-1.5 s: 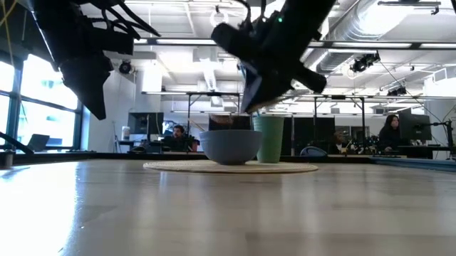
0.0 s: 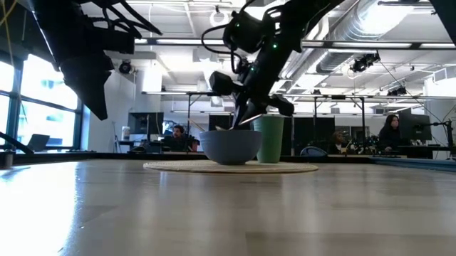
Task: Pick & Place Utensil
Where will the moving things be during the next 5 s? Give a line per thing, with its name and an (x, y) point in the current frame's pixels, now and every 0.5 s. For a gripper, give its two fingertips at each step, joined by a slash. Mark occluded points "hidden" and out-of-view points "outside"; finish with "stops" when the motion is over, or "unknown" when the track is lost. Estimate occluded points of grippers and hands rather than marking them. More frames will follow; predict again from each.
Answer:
wooden spoon: (237, 124) (238, 128) (240, 132) stops
robot's left gripper: (104, 112)/(107, 116) (105, 113)/(108, 116) (104, 113)/(107, 117) (104, 113)/(107, 117) (104, 113)/(107, 117) (103, 114)/(106, 118) (104, 114)/(107, 118) (127, 110)/(131, 111) (157, 84)/(161, 82) (143, 62)/(140, 54) (117, 51)/(111, 41)
robot's right gripper: (236, 126)/(238, 127) (236, 132)/(238, 133) (235, 133)/(237, 134) (236, 133)/(239, 134) (235, 133)/(240, 134) (235, 112)/(240, 113) (235, 91)/(237, 93) (342, 18)/(339, 21) (371, 11)/(367, 15) (361, 27)/(359, 30) (377, 16)/(374, 18)

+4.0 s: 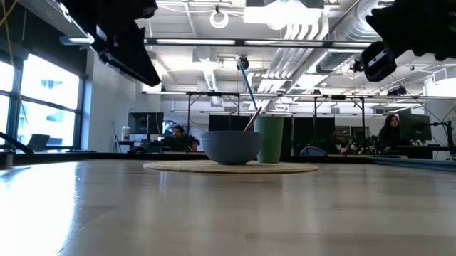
robot's left gripper: (157, 84)/(161, 82) (143, 62)/(140, 54) (117, 51)/(111, 41) (108, 54)/(99, 46) (90, 38)/(73, 28) (84, 45)/(65, 35) (85, 46)/(66, 36) (84, 53)/(64, 44) stops
robot's right gripper: (371, 11)/(367, 15) (361, 27)/(359, 30) (377, 16)/(374, 18) (371, 45)/(369, 47) (365, 60)/(362, 62) stops

